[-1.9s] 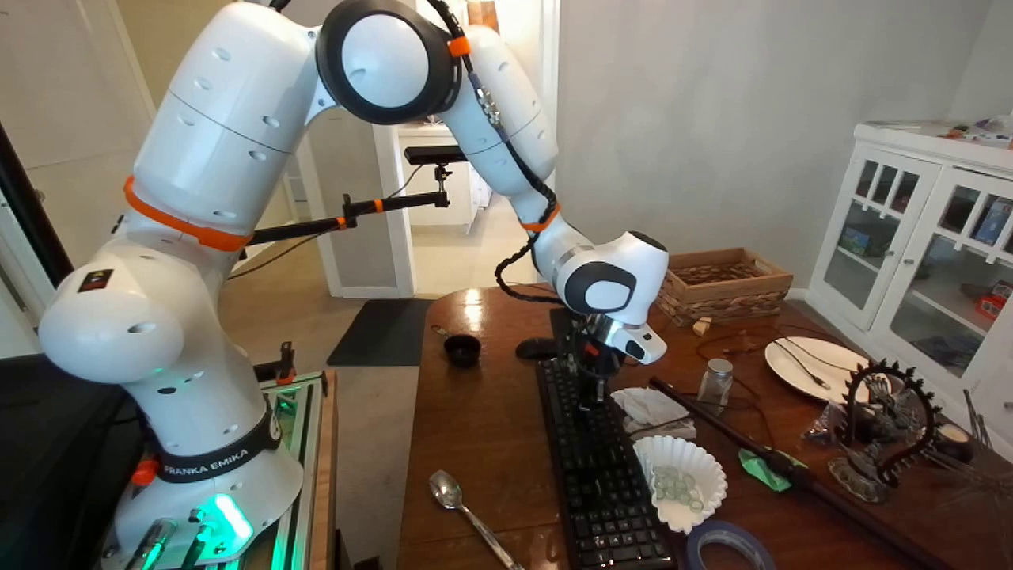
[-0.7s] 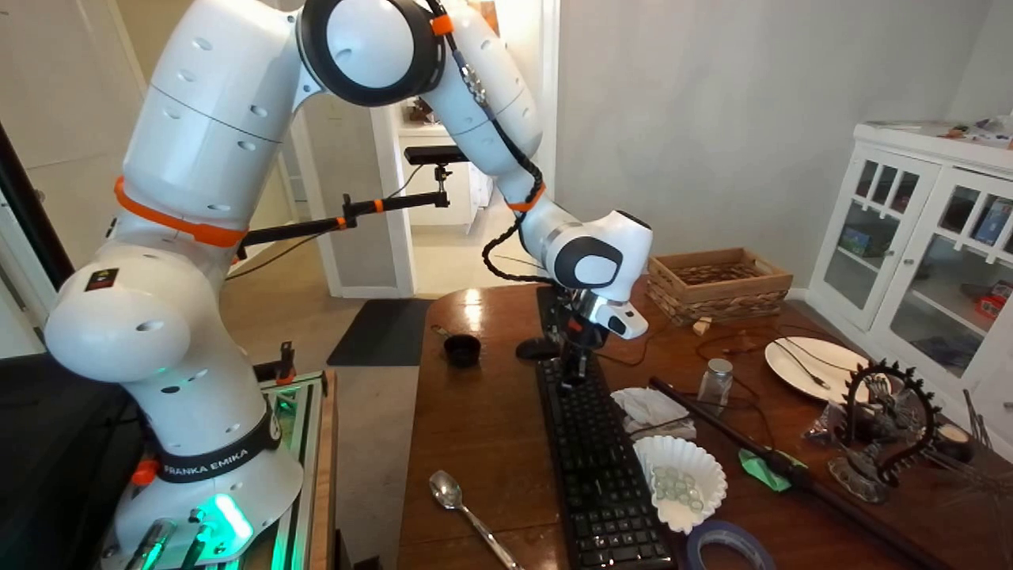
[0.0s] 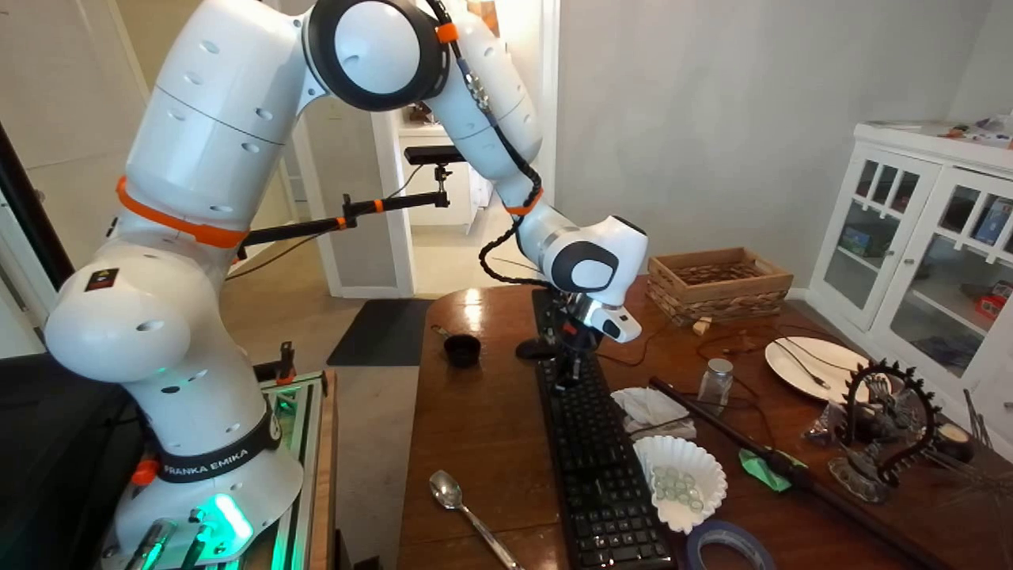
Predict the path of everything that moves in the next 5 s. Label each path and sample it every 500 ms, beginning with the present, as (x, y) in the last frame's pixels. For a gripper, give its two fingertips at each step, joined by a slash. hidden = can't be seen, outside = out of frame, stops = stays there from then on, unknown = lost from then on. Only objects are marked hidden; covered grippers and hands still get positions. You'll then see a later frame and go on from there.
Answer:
gripper: (555, 397)/(555, 397) (552, 403)/(552, 402) (552, 406)/(552, 406) (551, 399)/(551, 399) (560, 386)/(560, 386) (577, 380)/(577, 379) stops

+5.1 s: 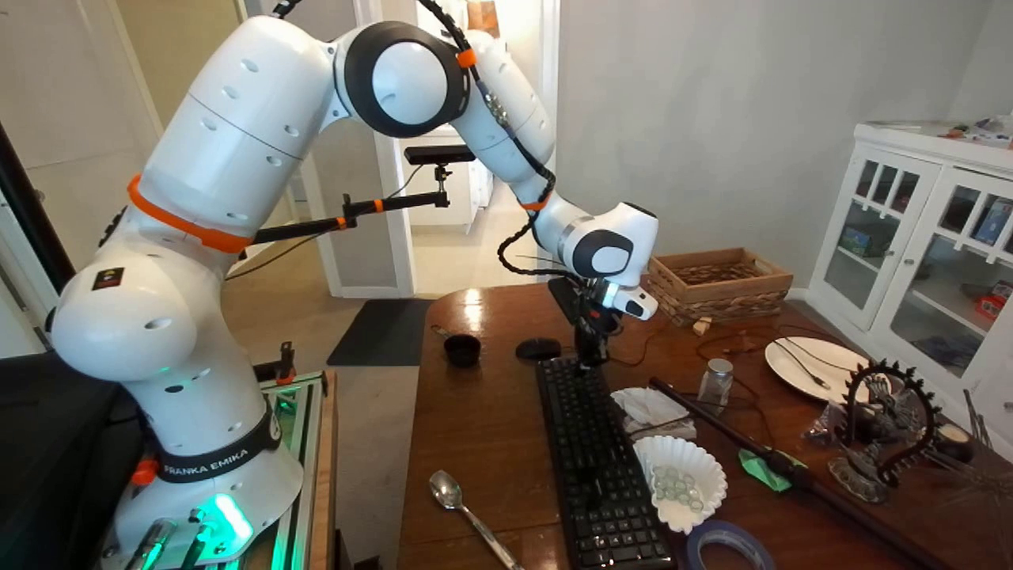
gripper: (580, 377)/(579, 377) (579, 376)/(578, 376) (581, 389)/(581, 389) (583, 395)/(583, 395) (583, 402)/(582, 402) (582, 409)/(581, 408) (584, 409)/(584, 409) (584, 408)/(584, 407) (584, 408)/(584, 407) (582, 398)/(582, 398) (574, 402)/(574, 402)

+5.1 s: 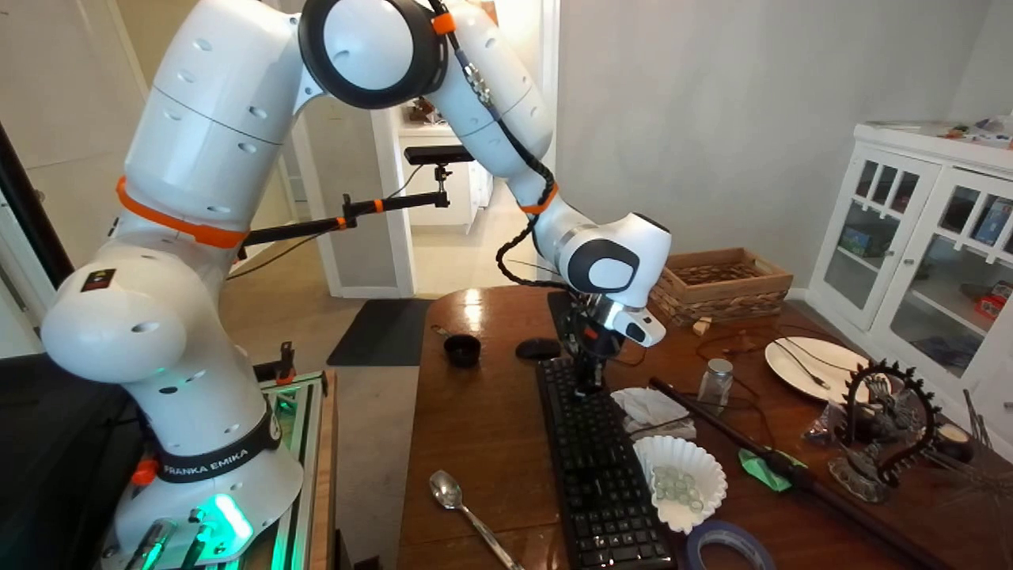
gripper: (574, 403)/(574, 403) (573, 411)/(573, 411) (578, 415)/(578, 414) (582, 419)/(581, 419) (580, 421)/(580, 421) (578, 419)/(578, 419) (577, 424)/(577, 423) (578, 428)/(577, 427) (576, 423)/(576, 423) (571, 393)/(571, 392) (567, 371)/(567, 371)

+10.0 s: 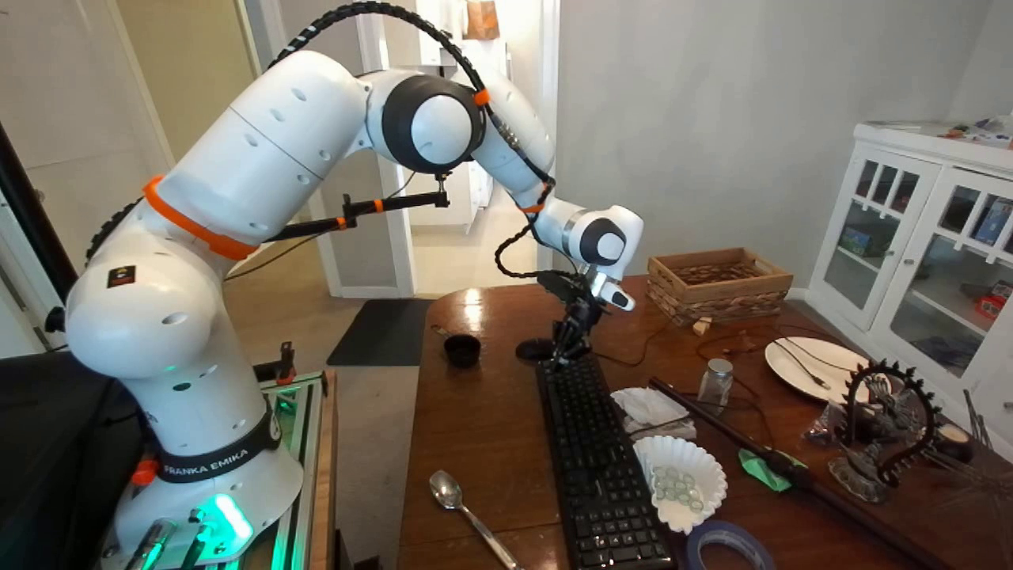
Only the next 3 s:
gripper: (556, 372)/(556, 372) (557, 375)/(557, 374) (559, 376)/(559, 375) (559, 373)/(559, 373) (569, 337)/(564, 333) (584, 298)/(568, 287) (584, 281)/(566, 269)

